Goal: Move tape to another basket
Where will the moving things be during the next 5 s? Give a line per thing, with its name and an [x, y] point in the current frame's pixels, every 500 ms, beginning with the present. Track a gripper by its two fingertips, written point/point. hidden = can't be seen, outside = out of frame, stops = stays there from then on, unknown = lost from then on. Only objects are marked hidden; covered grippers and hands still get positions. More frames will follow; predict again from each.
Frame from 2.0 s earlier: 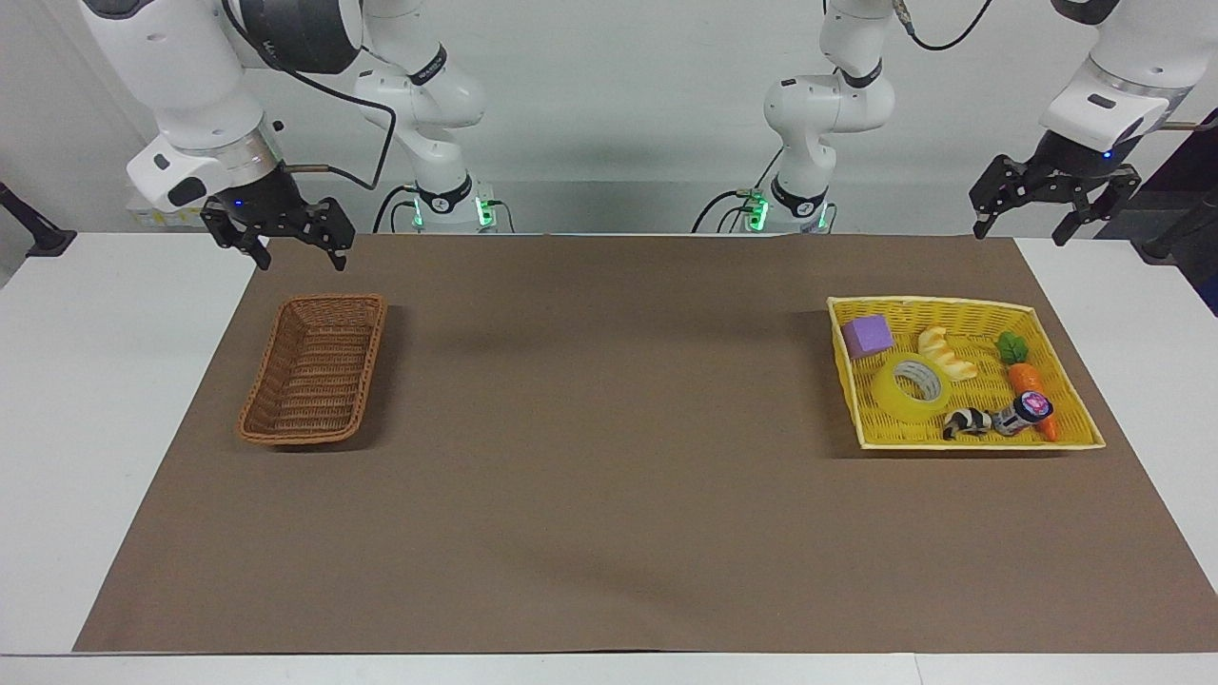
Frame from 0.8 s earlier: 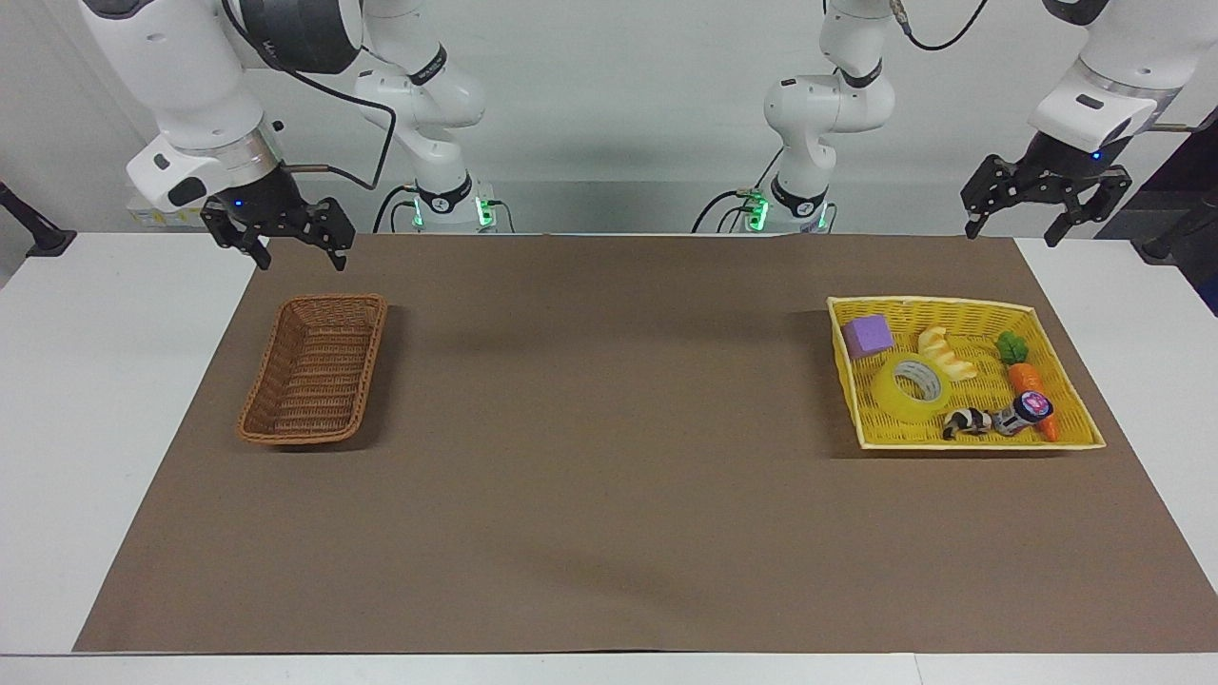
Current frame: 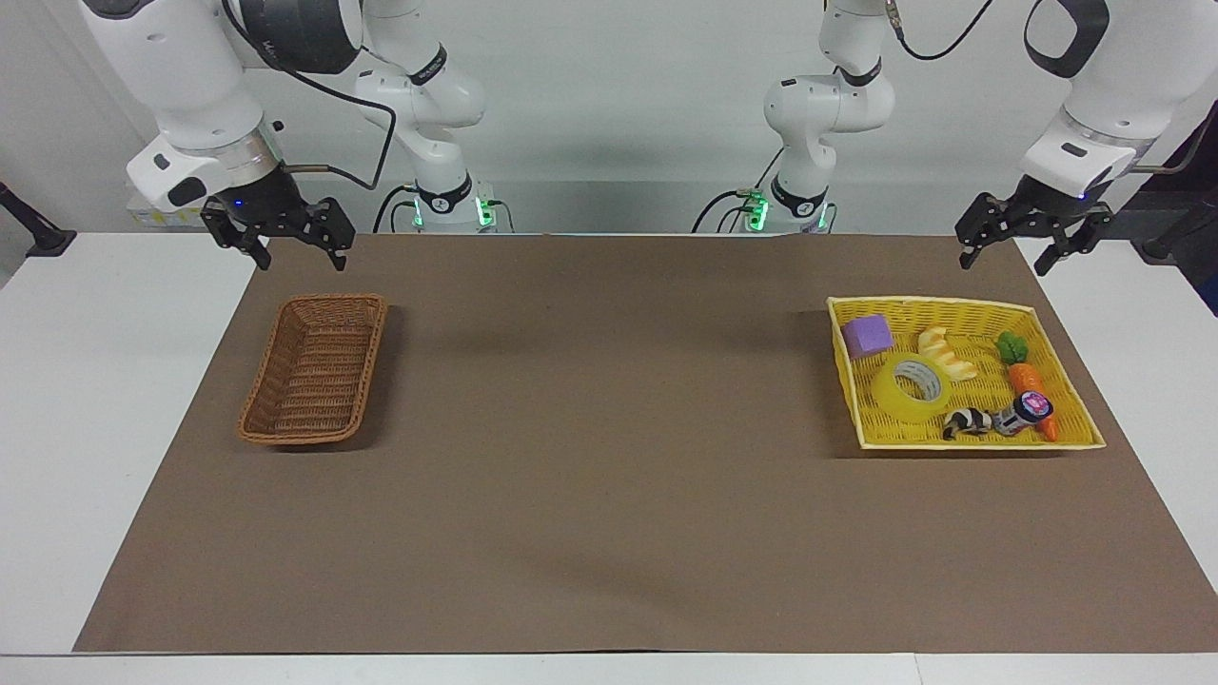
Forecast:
yellow tape roll: [912, 386] [912, 386] [912, 386] [912, 386] [912, 386] [907, 385] [910, 380] [843, 353] [747, 342] [689, 337] [643, 333]
robot's left gripper: [970, 266]/[1039, 271] [970, 301]/[1035, 310] [945, 340]/[1004, 357] [924, 380]/[977, 400] [911, 387]/[953, 404] [925, 395]/[937, 399] [933, 374]/[945, 379] [836, 355]/[848, 359] [746, 348]/[757, 349] [683, 339]/[694, 340] [664, 337]/[675, 338]
robot's right gripper: [269, 264]/[339, 265] [269, 264]/[339, 265] [275, 265]/[345, 265] [278, 267]/[349, 266] [289, 271]/[358, 270] [309, 277]/[377, 273] [348, 284]/[410, 271] [401, 284]/[459, 264] [475, 313]/[527, 290] [535, 338]/[583, 314] [567, 344]/[615, 320]

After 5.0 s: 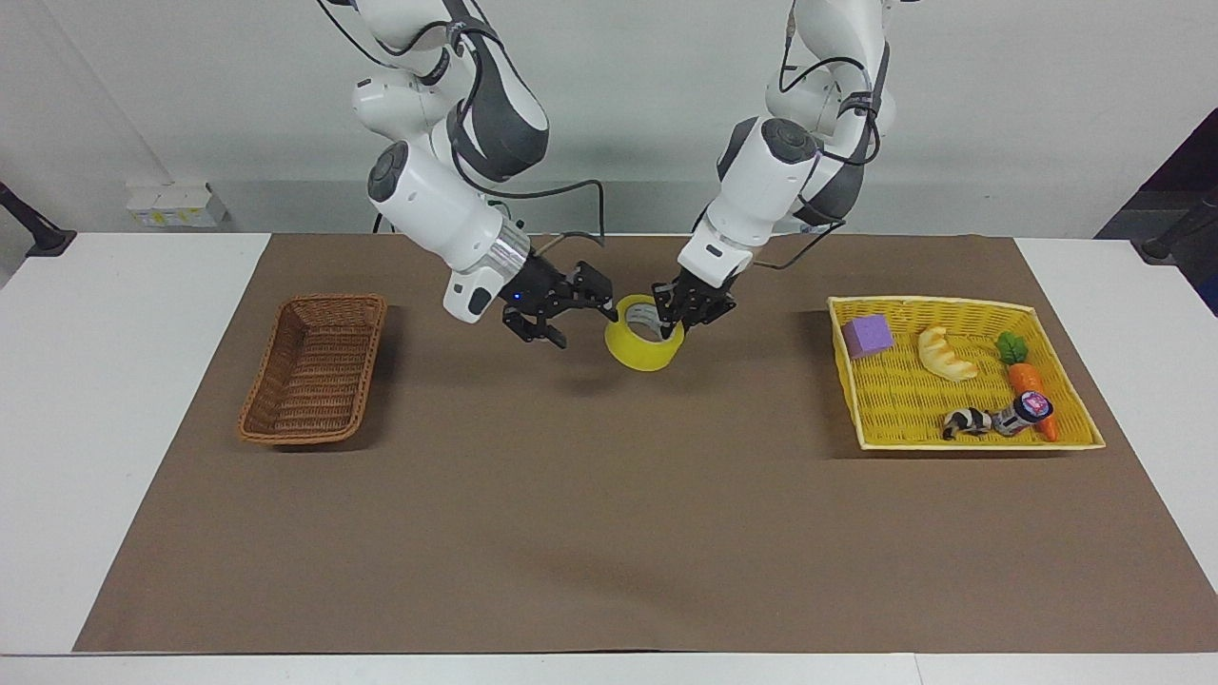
yellow tape roll: [643, 333] [643, 333] [643, 335] [642, 343] [641, 348] [641, 353] [612, 355] [581, 362] [434, 344] [357, 295] [327, 279]
robot's left gripper: [664, 337]/[676, 338] [663, 337]/[675, 338] [663, 339]/[674, 339] [662, 349]/[673, 350] [659, 351]/[674, 352] [652, 348]/[697, 352] [690, 338]/[742, 341] [785, 328]/[843, 332] [915, 253]/[982, 262] [948, 207]/[1020, 215] [951, 213]/[1025, 221]
robot's right gripper: [565, 343]/[613, 319] [584, 352]/[632, 328] [597, 366]/[645, 345] [610, 365]/[645, 350] [627, 362]/[627, 362] [627, 363]/[627, 363] [607, 361]/[607, 361] [509, 368]/[509, 368] [401, 354]/[401, 354] [339, 296]/[339, 296] [311, 285]/[311, 285]

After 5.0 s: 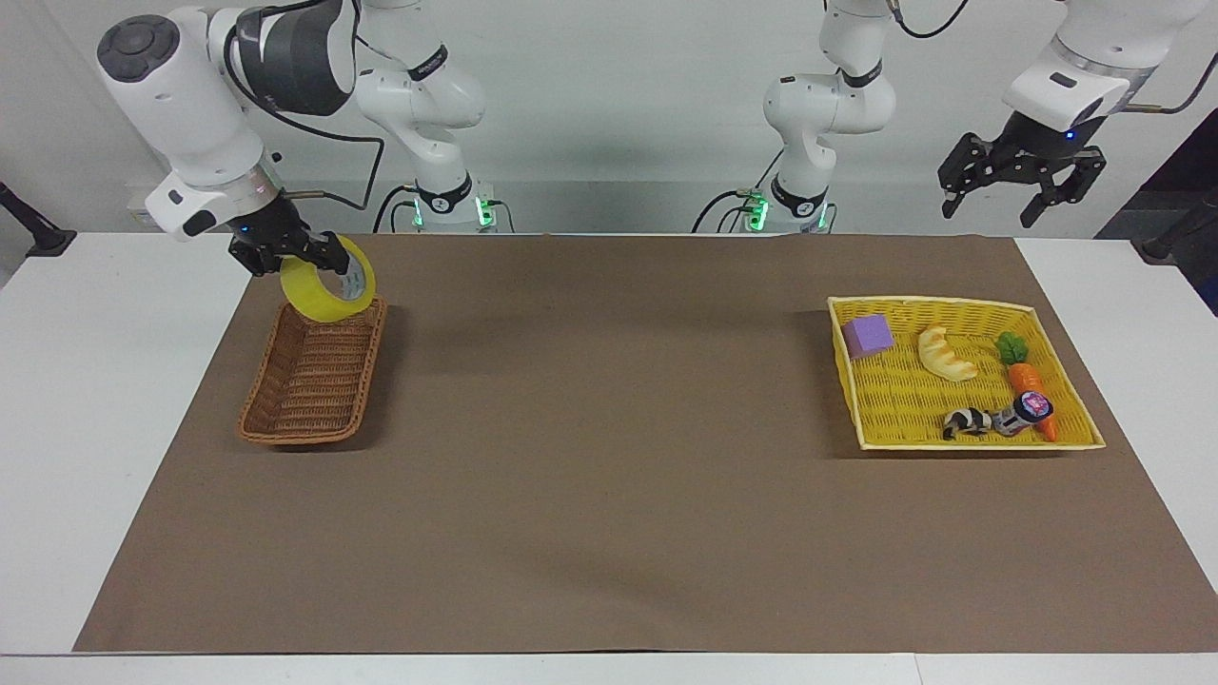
yellow tape roll: [327, 278] [318, 300] [316, 328] [318, 344] [311, 342] [310, 339] [317, 337] [321, 333] [326, 334] [329, 325] [329, 320]
robot's right gripper: [311, 284]/[311, 284] [303, 304]/[303, 304] [299, 334]/[299, 334] [299, 348]/[313, 348] [254, 339]/[310, 338] [254, 338]/[311, 337] [264, 339]/[319, 337] [270, 339]/[322, 332] [280, 343]/[328, 334] [263, 341]/[315, 328] [254, 347]/[313, 338]

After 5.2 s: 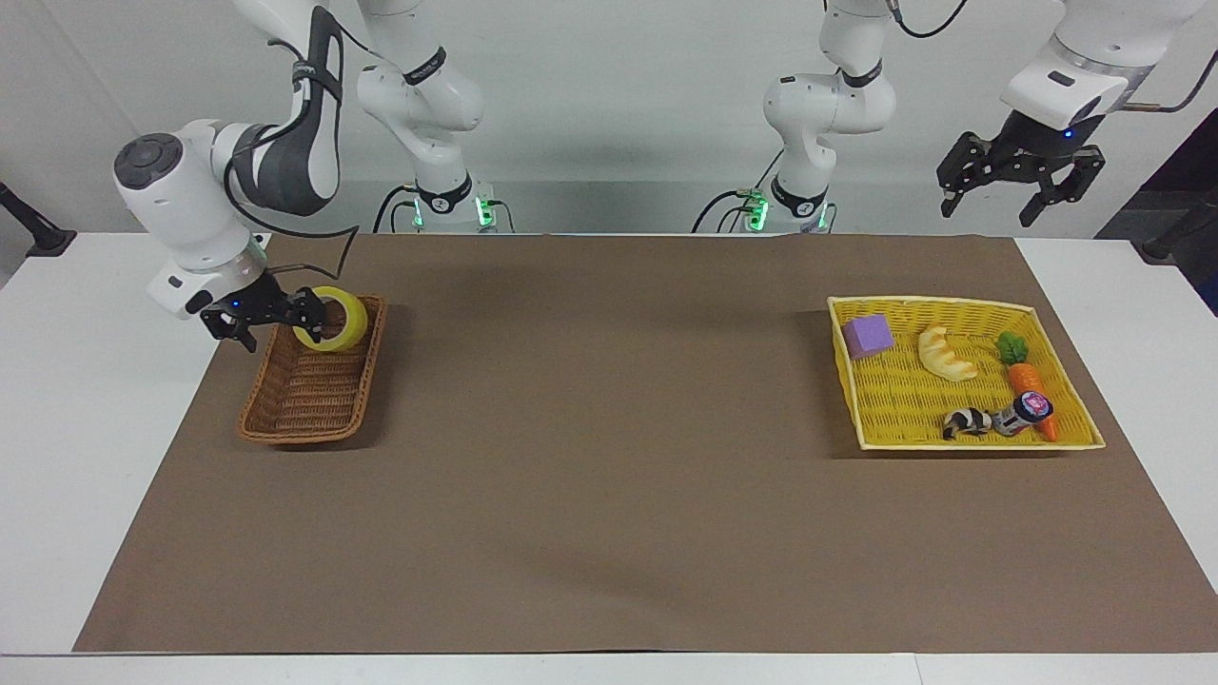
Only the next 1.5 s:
robot's right gripper: [264, 347]/[326, 343] [259, 298]/[331, 296] [281, 245]/[354, 242] [278, 239]/[349, 239]

